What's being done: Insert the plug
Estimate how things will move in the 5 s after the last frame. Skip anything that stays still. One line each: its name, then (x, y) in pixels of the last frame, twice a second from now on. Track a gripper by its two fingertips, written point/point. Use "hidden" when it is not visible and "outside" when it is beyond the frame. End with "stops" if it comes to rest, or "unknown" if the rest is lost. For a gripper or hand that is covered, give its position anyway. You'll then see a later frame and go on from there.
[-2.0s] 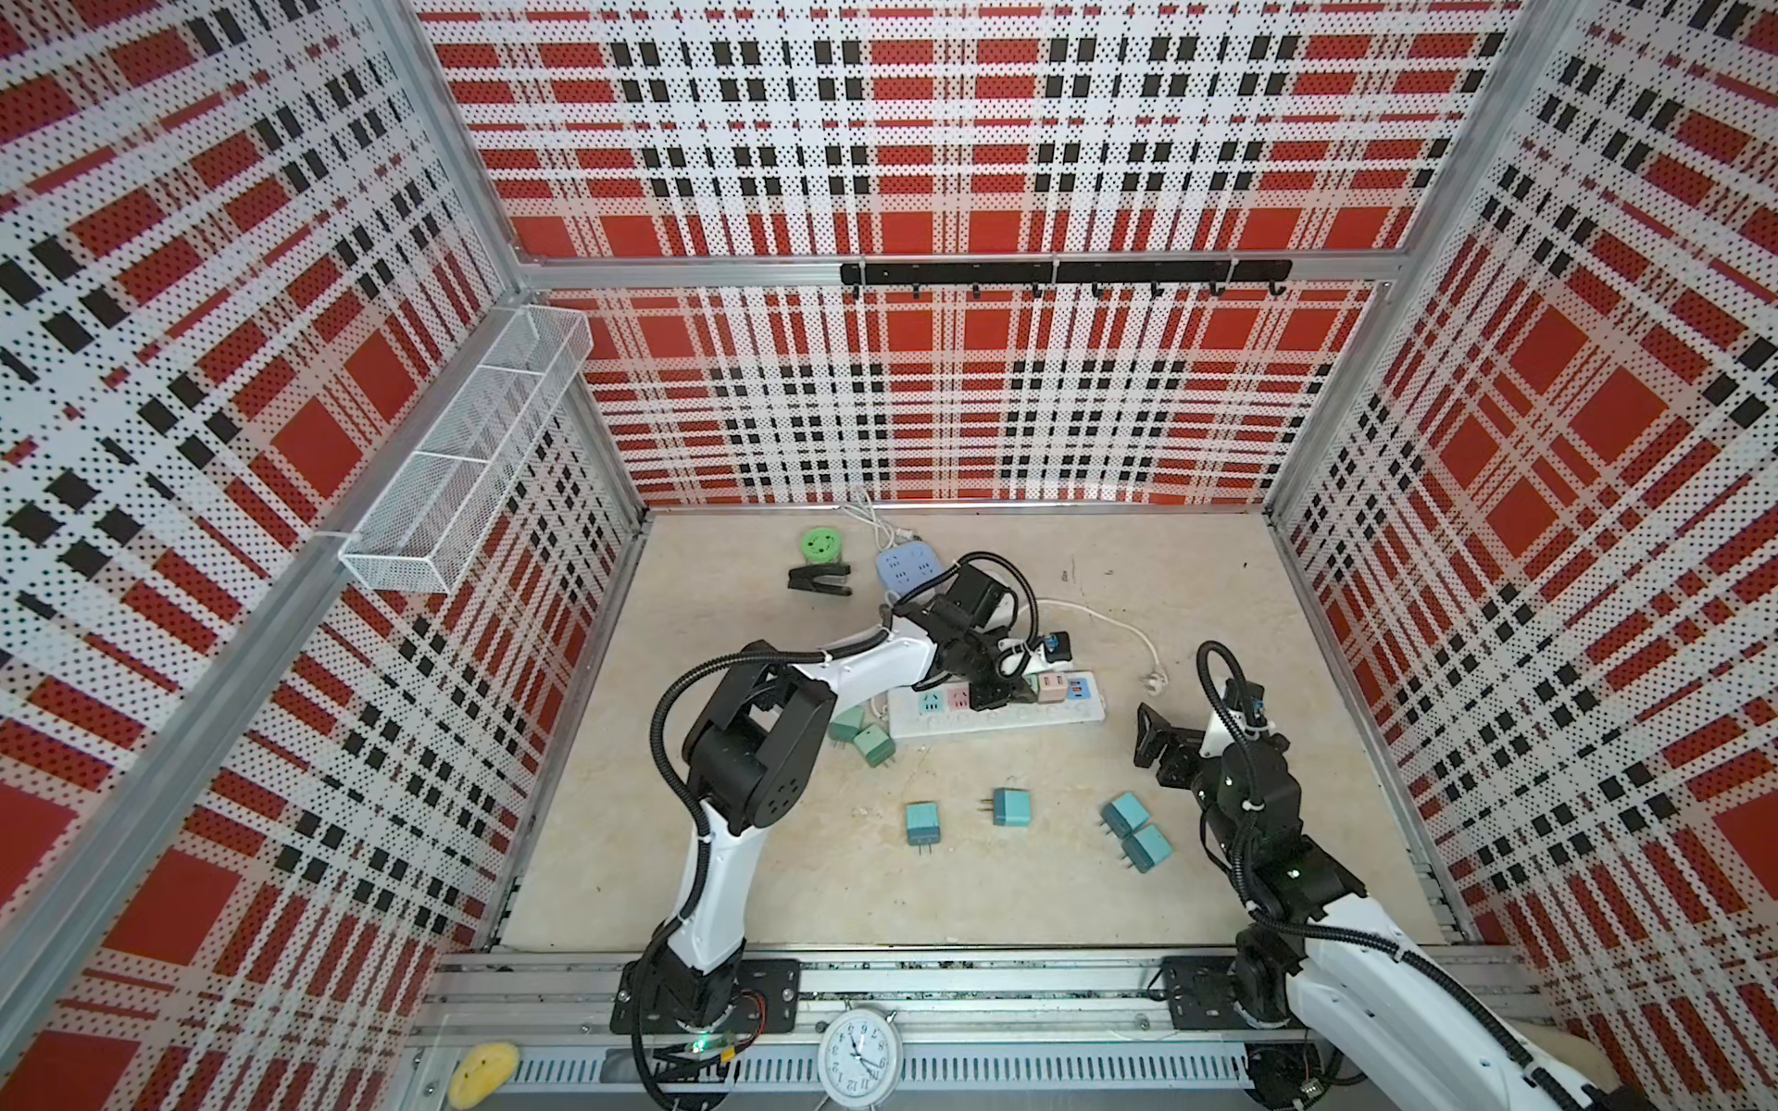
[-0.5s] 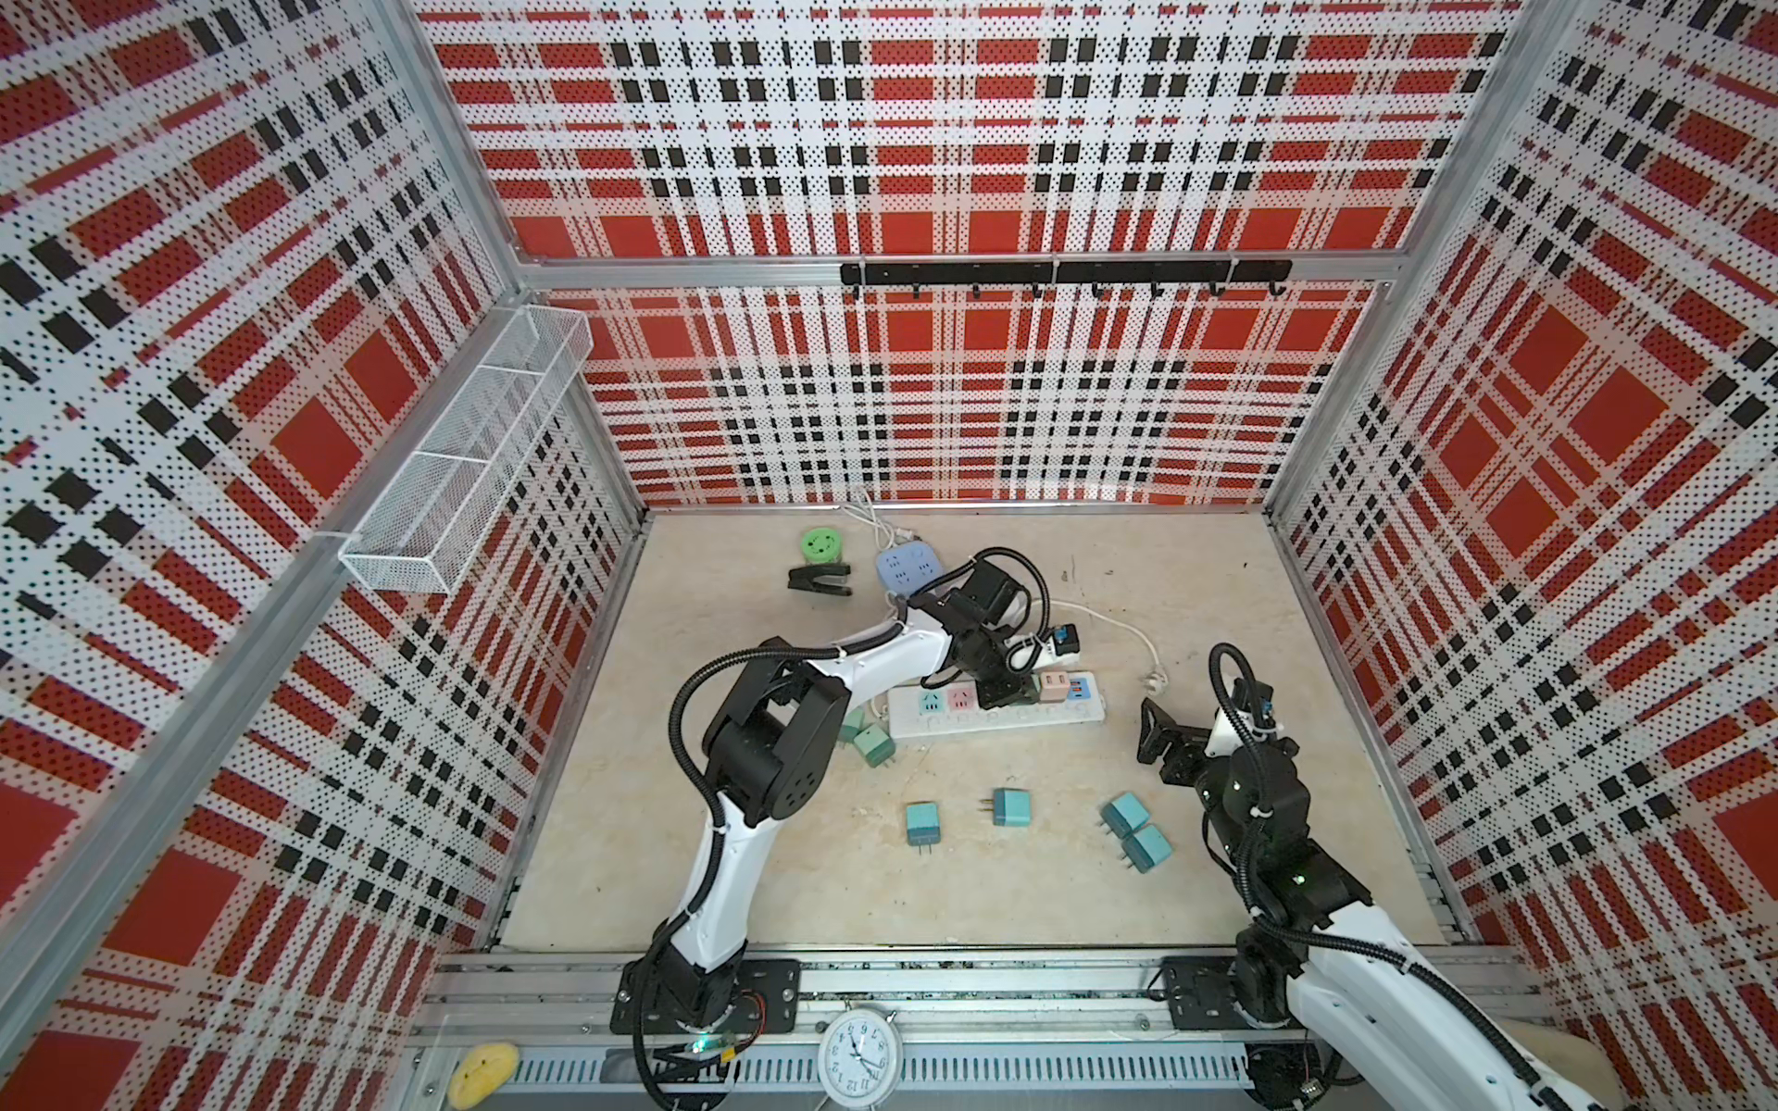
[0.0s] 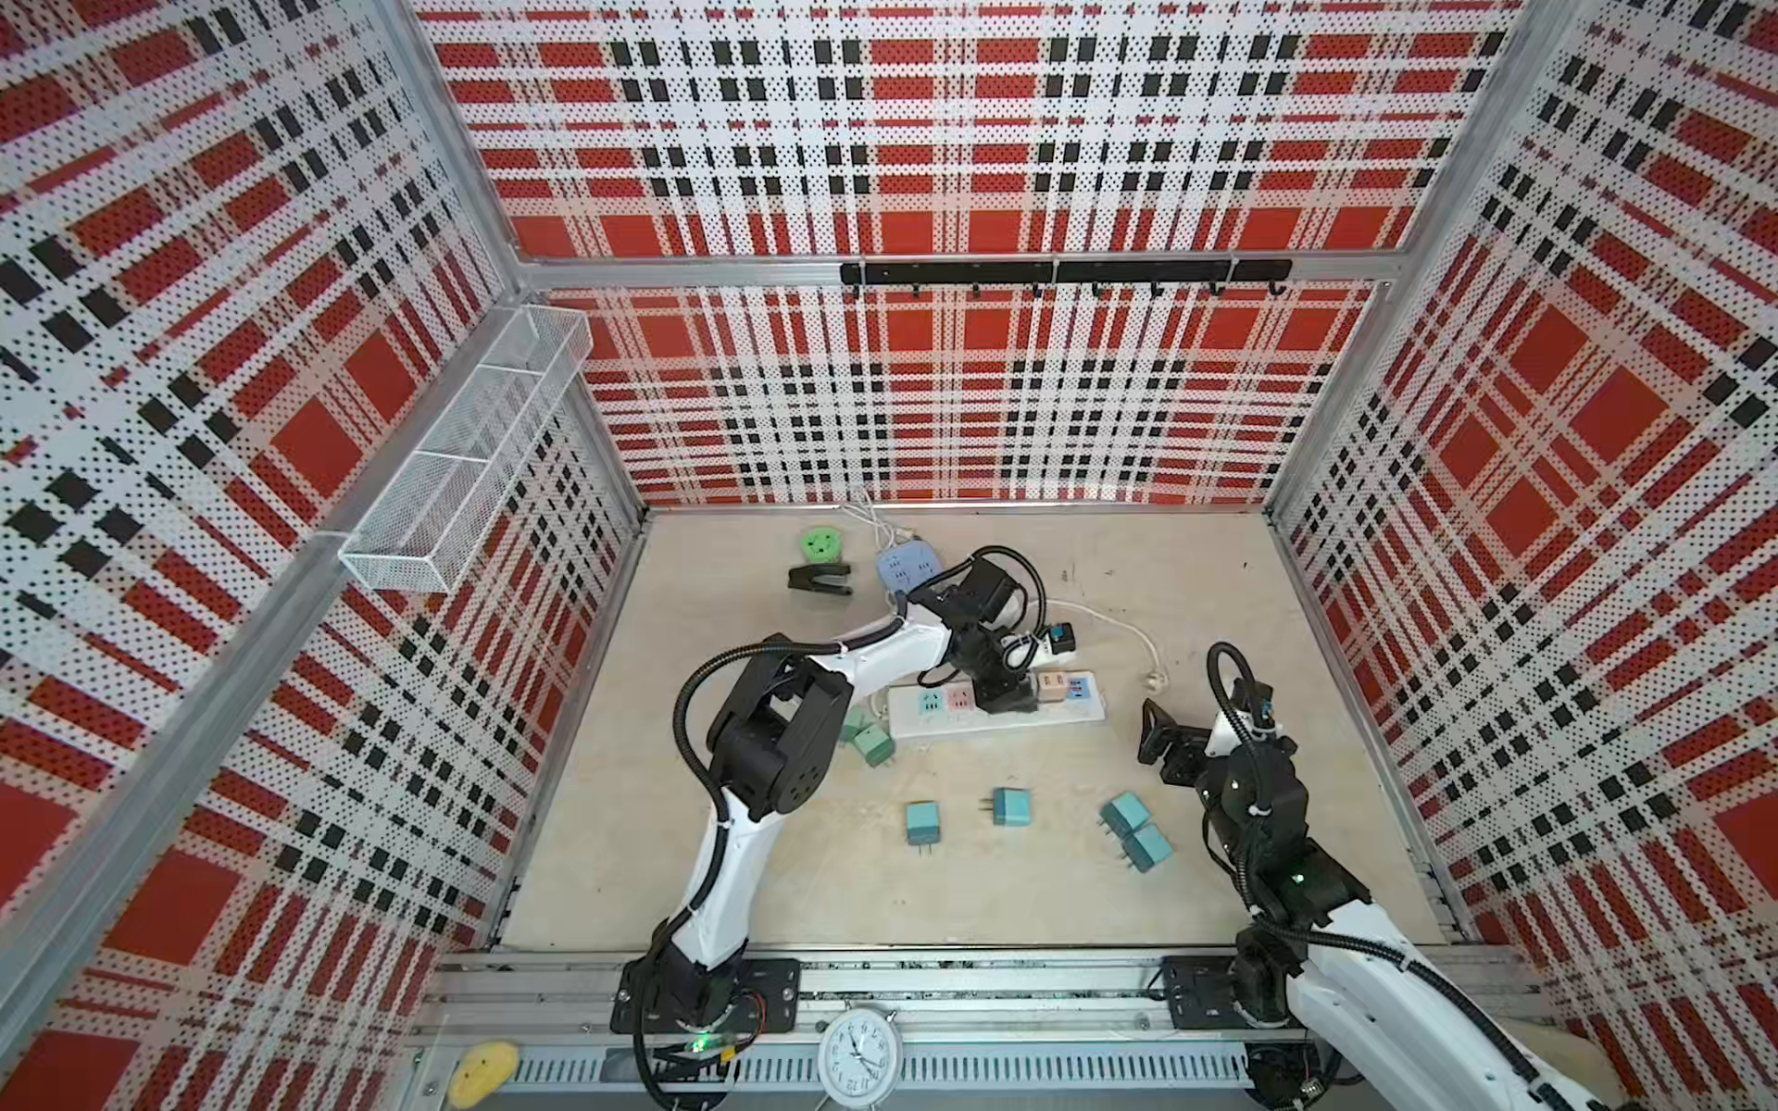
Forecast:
left gripper: (1036, 708)/(1039, 667) (1028, 697)/(1025, 653) (953, 708)/(911, 678) (935, 685)/(880, 670) (922, 669)/(861, 661) (915, 669)/(854, 662) (907, 669)/(846, 664) (906, 669)/(845, 664) (903, 667)/(842, 662) (898, 664)/(835, 660) (892, 661)/(828, 658)
right gripper: (1147, 700)/(1206, 700) (1150, 700)/(1209, 700) (1172, 703)/(1231, 705) (1159, 698)/(1218, 698) (1147, 703)/(1203, 697) (1103, 758)/(1136, 736) (1059, 814)/(1069, 775) (1029, 832)/(1034, 785) (998, 827)/(1004, 779) (982, 824)/(983, 778) (975, 824)/(969, 779)

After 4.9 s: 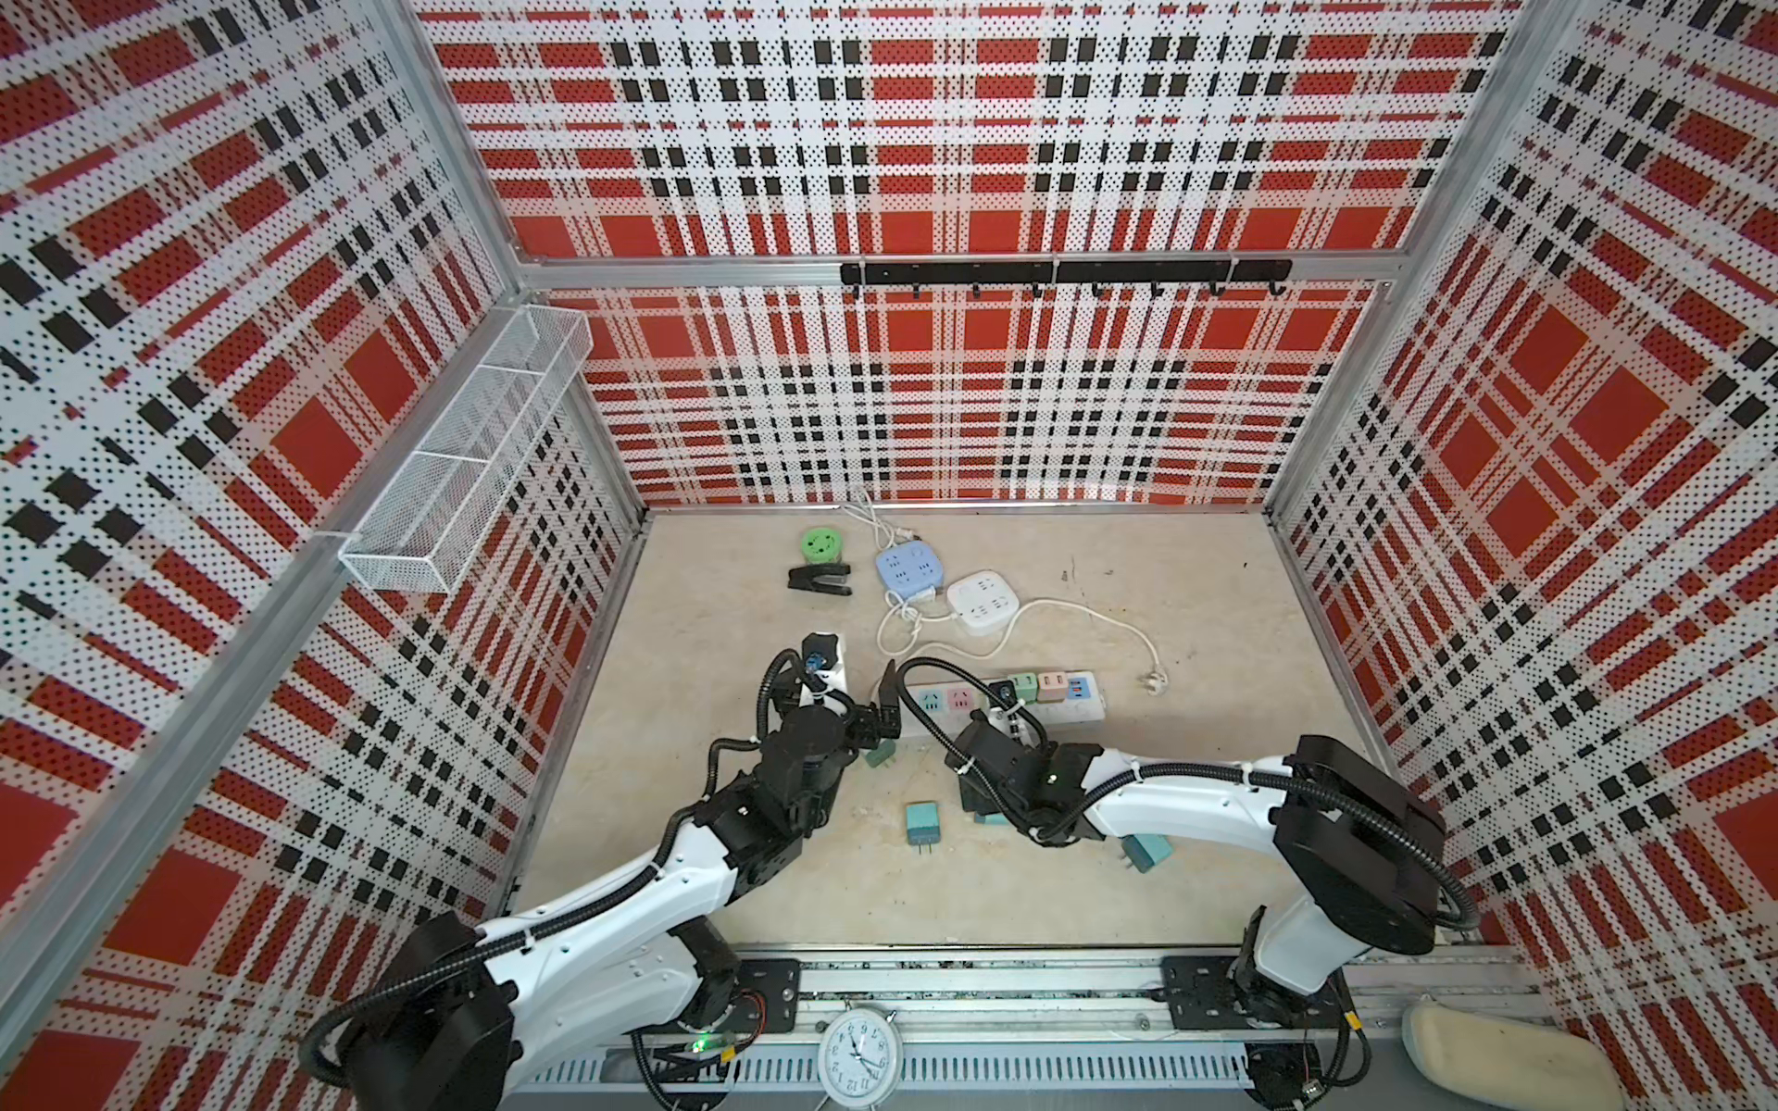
teal plug: (989, 805) (989, 808) (989, 805) hidden hidden hidden hidden (1019, 743) (1005, 733) stops
left gripper: (892, 661)/(828, 658) (892, 661)/(828, 658) (891, 661)/(827, 658) (889, 661)/(825, 658) (889, 661)/(825, 658) (889, 661)/(825, 658) (892, 661)/(824, 657) (916, 677)/(846, 664) (961, 711)/(898, 682) (997, 750)/(950, 697) (1011, 742)/(972, 701)
right gripper: (972, 822)/(967, 778) (985, 830)/(980, 784) (976, 820)/(977, 778) (976, 830)/(979, 790) (989, 844)/(992, 807) (993, 844)/(996, 808) (1002, 803)/(1017, 776) (1005, 752)/(1033, 733) (991, 744)/(1019, 721) stops

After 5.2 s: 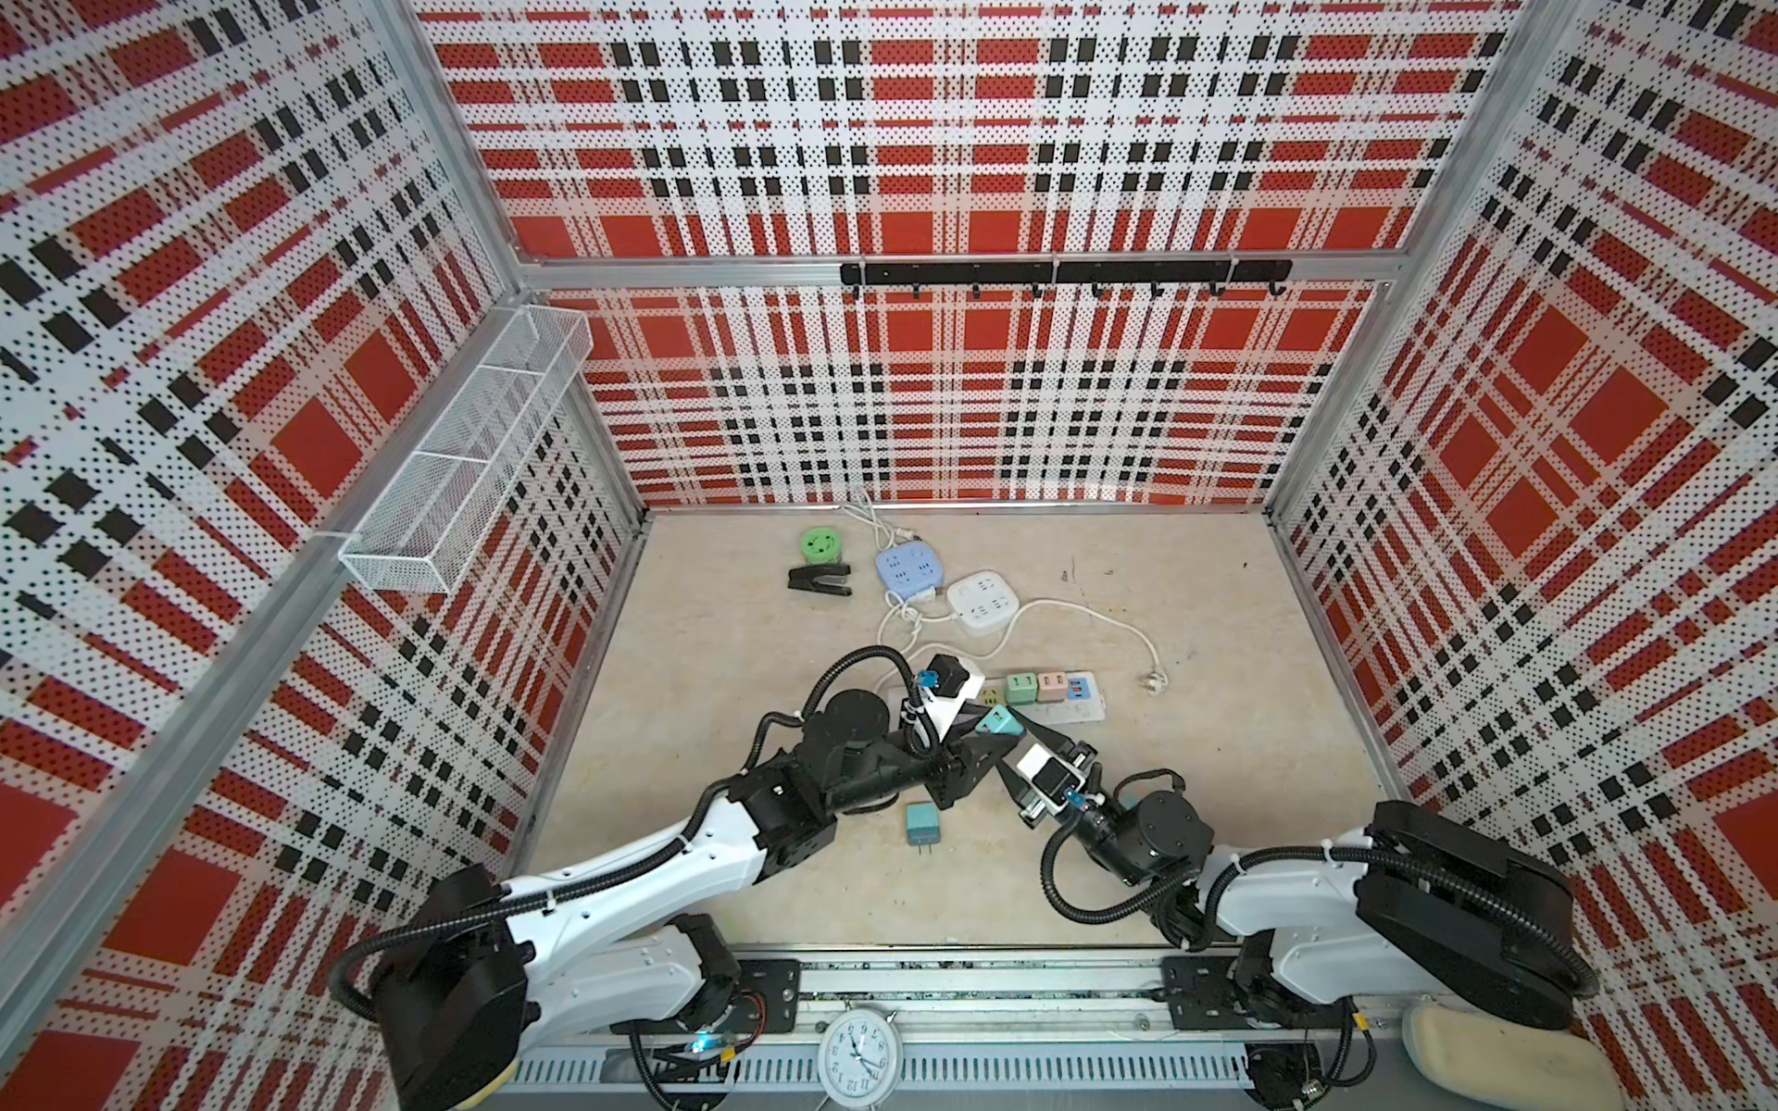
teal plug: (997, 725) (1013, 727) (1021, 732) (1002, 722) (971, 685) (974, 659) (987, 666) (992, 683) stops
left gripper: (1014, 739)/(978, 703) (1020, 743)/(1000, 707) (1024, 747)/(1013, 715) (1007, 735)/(996, 709) (980, 700)/(966, 674) (980, 675)/(973, 648) (987, 677)/(984, 653) (989, 693)/(990, 670) stops
right gripper: (989, 739)/(1014, 714) (1003, 743)/(1026, 714) (1004, 755)/(1031, 711) (1012, 760)/(1059, 702) (1077, 715)/(1147, 680) (1150, 667)/(1218, 668) stops

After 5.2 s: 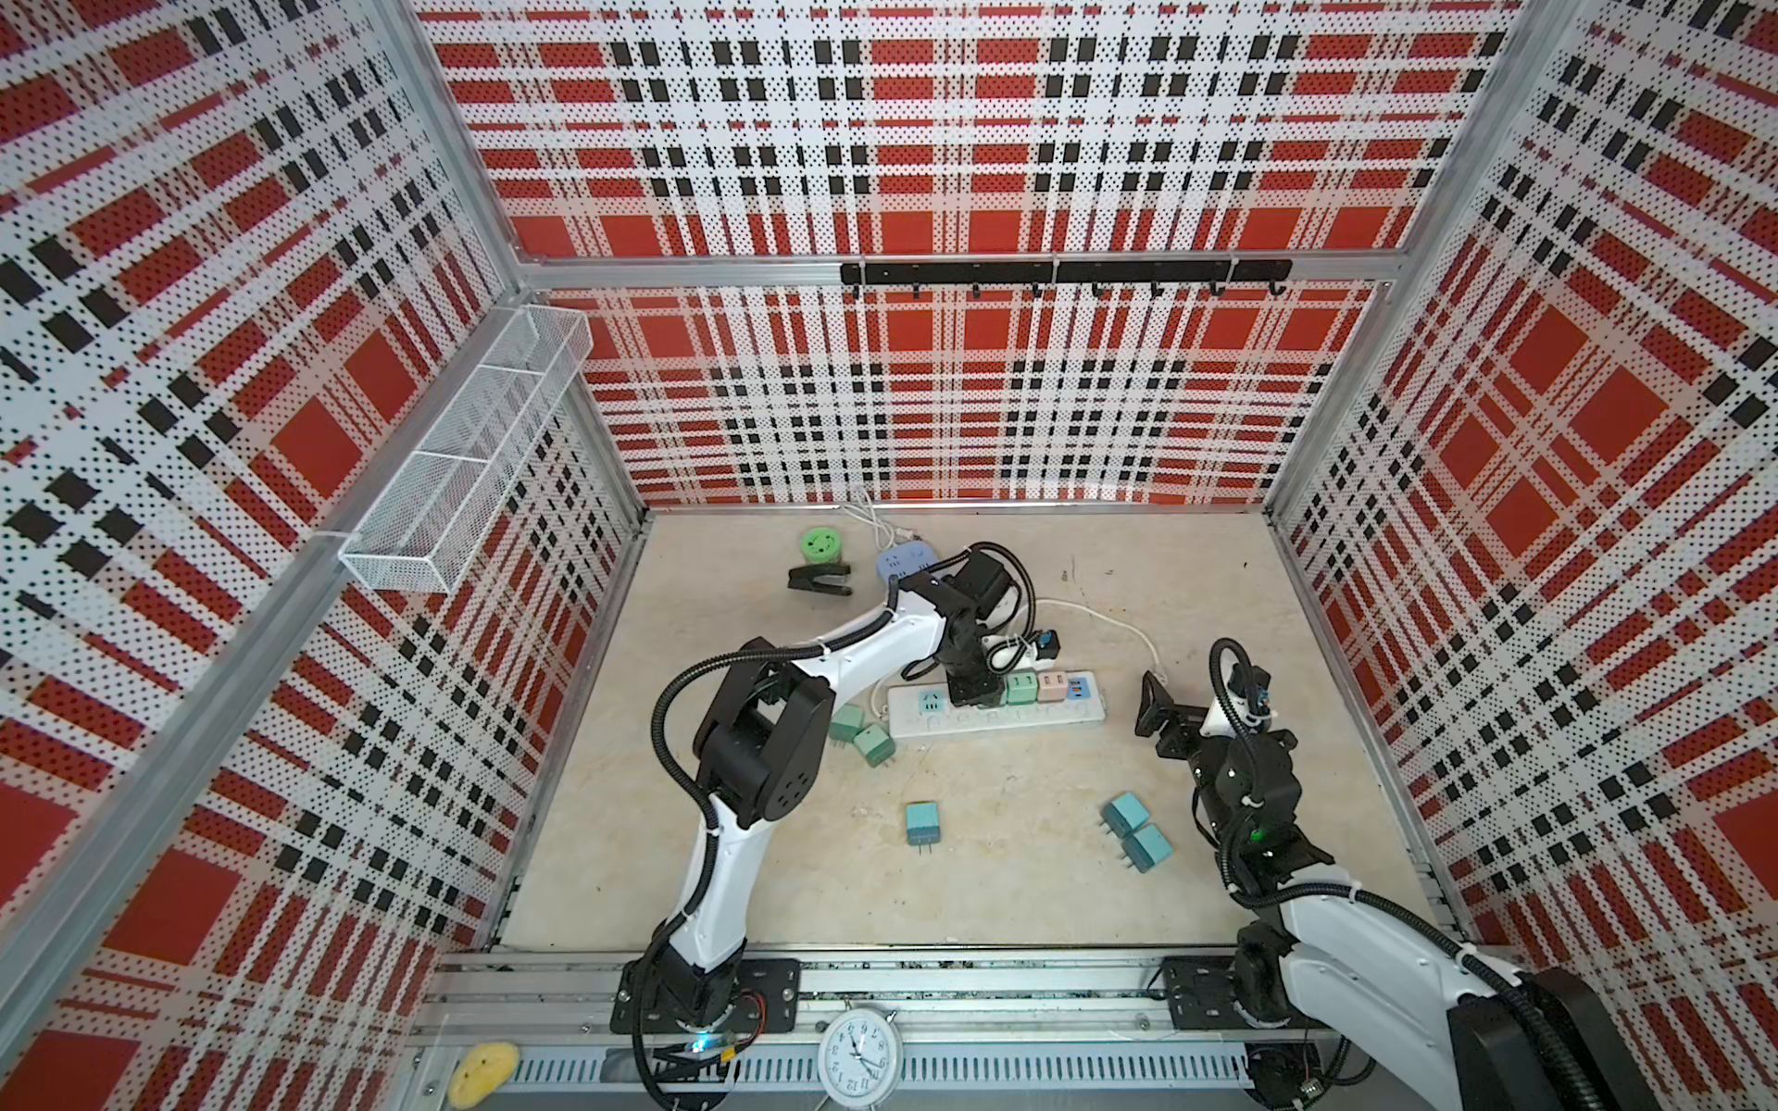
left gripper: (992, 700)/(995, 675) (1003, 722)/(1003, 669) (992, 667)/(972, 622) (922, 606)/(882, 570) (876, 576)/(831, 554) (878, 583)/(831, 558) (895, 605)/(847, 569) (892, 605)/(845, 569) (885, 599)/(840, 567) stops
right gripper: (1147, 672)/(1217, 675) (1159, 669)/(1222, 675) (1156, 672)/(1220, 675) (1132, 687)/(1195, 683) (1060, 736)/(1115, 726) (1011, 803)/(1053, 786) (964, 817)/(1000, 794) (922, 847)/(931, 803) stops

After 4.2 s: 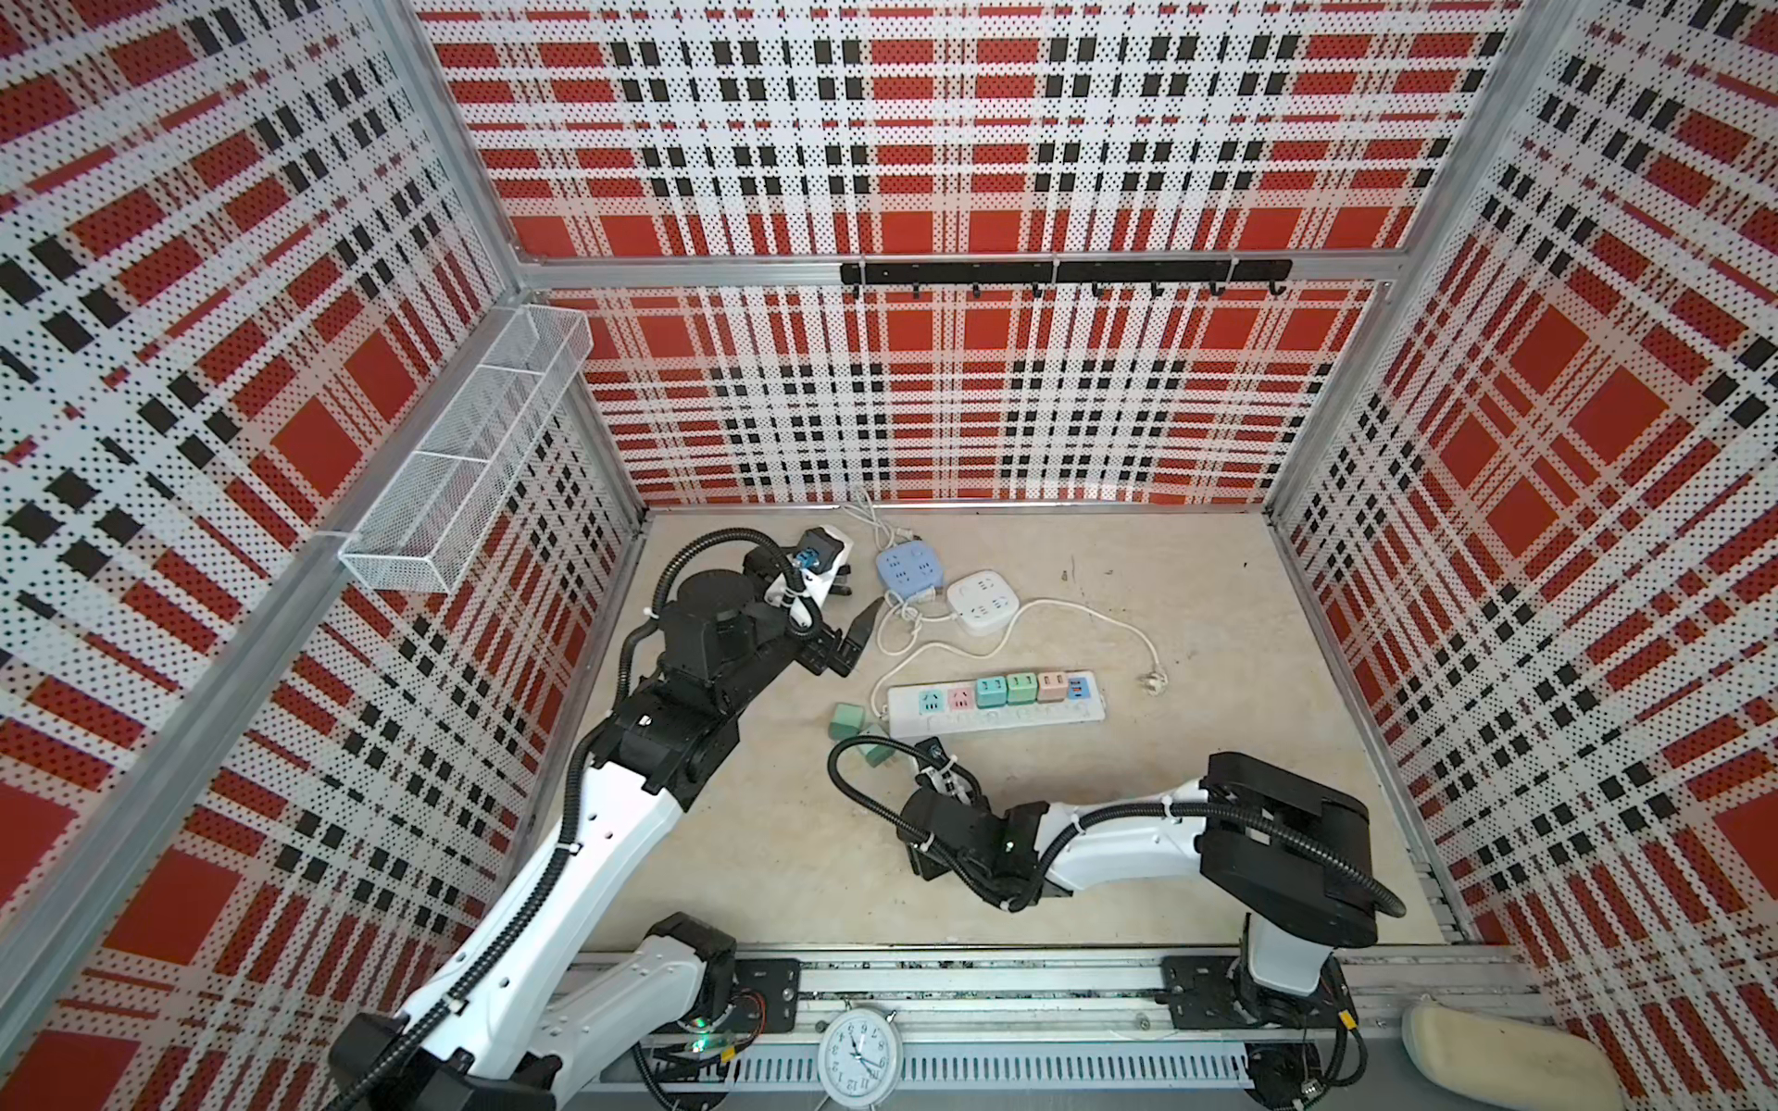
teal plug: hidden hidden hidden hidden (993, 722) (1007, 685) (1010, 682) (992, 688) (969, 669) (949, 639) (945, 637)
left gripper: (883, 597)/(839, 567) (878, 593)/(835, 565) (872, 588)/(832, 563) (867, 583)/(828, 561) (885, 587)/(852, 570) (912, 607)/(870, 579) (938, 630)/(896, 594) (953, 649)/(917, 611) (960, 657)/(931, 619) stops
right gripper: (911, 847)/(928, 808) (916, 848)/(933, 812) (920, 849)/(937, 816) (925, 850)/(942, 819) (981, 736)/(1010, 715) (992, 700)/(1024, 679) (995, 699)/(1027, 672) (980, 705)/(1009, 675) (957, 687)/(985, 657) (935, 659)/(964, 629) (942, 700)/(1001, 638)

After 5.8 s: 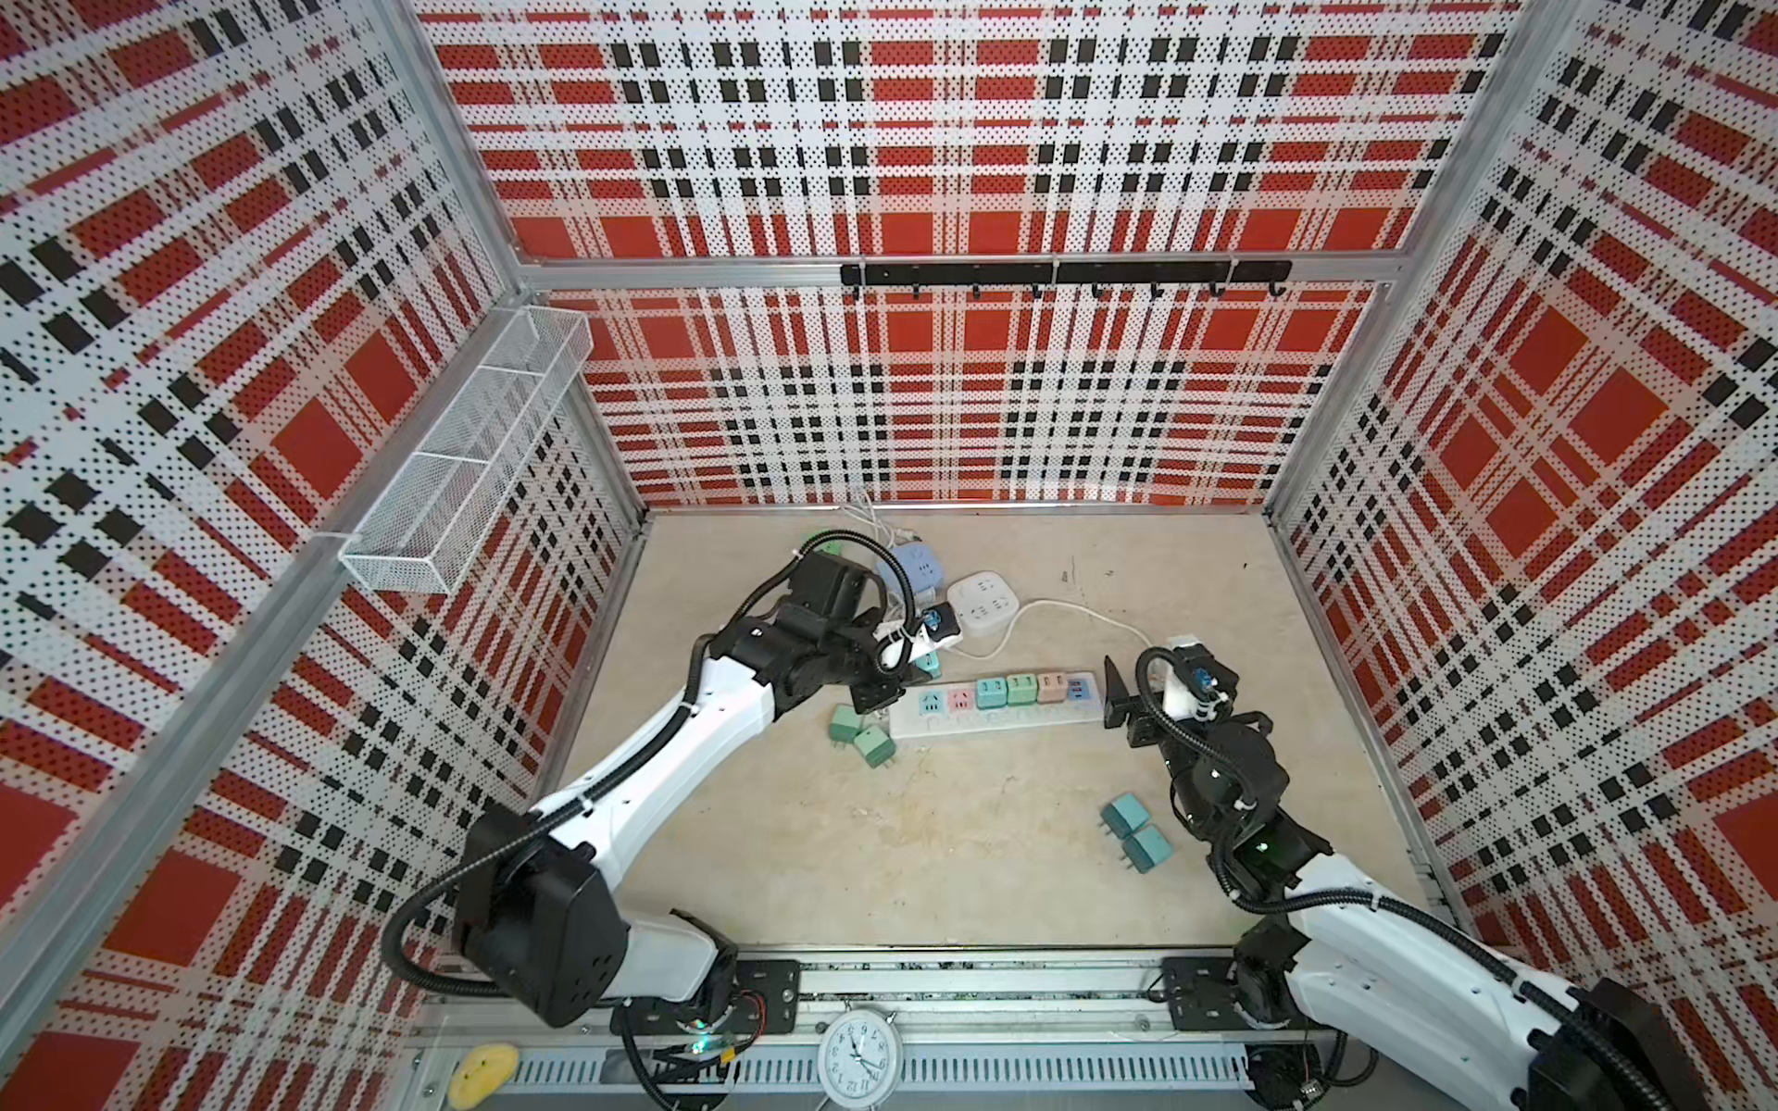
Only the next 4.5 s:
teal plug: (925, 661) (948, 675) (962, 684) stops
left gripper: (925, 678)/(920, 650) (946, 689)/(945, 664) (959, 696)/(961, 671) stops

